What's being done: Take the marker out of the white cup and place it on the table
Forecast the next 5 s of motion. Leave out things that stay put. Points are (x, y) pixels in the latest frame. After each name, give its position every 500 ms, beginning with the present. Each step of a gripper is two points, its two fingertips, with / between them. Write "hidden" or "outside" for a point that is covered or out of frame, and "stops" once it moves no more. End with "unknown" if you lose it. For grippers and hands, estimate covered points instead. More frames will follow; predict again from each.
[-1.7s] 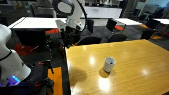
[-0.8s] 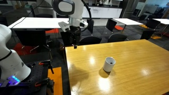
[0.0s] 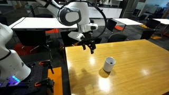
gripper: (92, 53)/(85, 50) (101, 52)/(91, 49) (105, 53)/(95, 51) (108, 55)/(97, 53) (109, 55)/(98, 53) (109, 55)/(98, 53) (113, 55)/(102, 53) (115, 58)/(105, 56) (115, 59)/(107, 57) (114, 60)/(106, 59) (114, 61)/(107, 59)

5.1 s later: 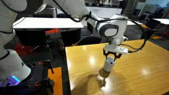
gripper: (114, 61)/(107, 59) (115, 61)/(108, 60) (115, 62)/(108, 61) (114, 63)/(108, 61) (113, 63)/(107, 62) (113, 64)/(107, 62) (113, 64)/(107, 62) (113, 64)/(108, 62) (112, 64)/(110, 63) (113, 64)/(110, 63) (113, 62)/(111, 61)

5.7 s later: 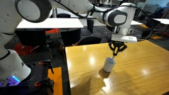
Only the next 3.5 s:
marker with black cap: (114, 57) (114, 51) (108, 49) (100, 47) (94, 45) (91, 62) (90, 64) (90, 65)
gripper: (116, 55)/(114, 55) (116, 48)/(114, 48) (109, 46)/(107, 46) (101, 46)/(99, 46) (96, 44)/(94, 44) (96, 44)/(91, 44) (100, 43)/(90, 43) (102, 46)/(92, 45)

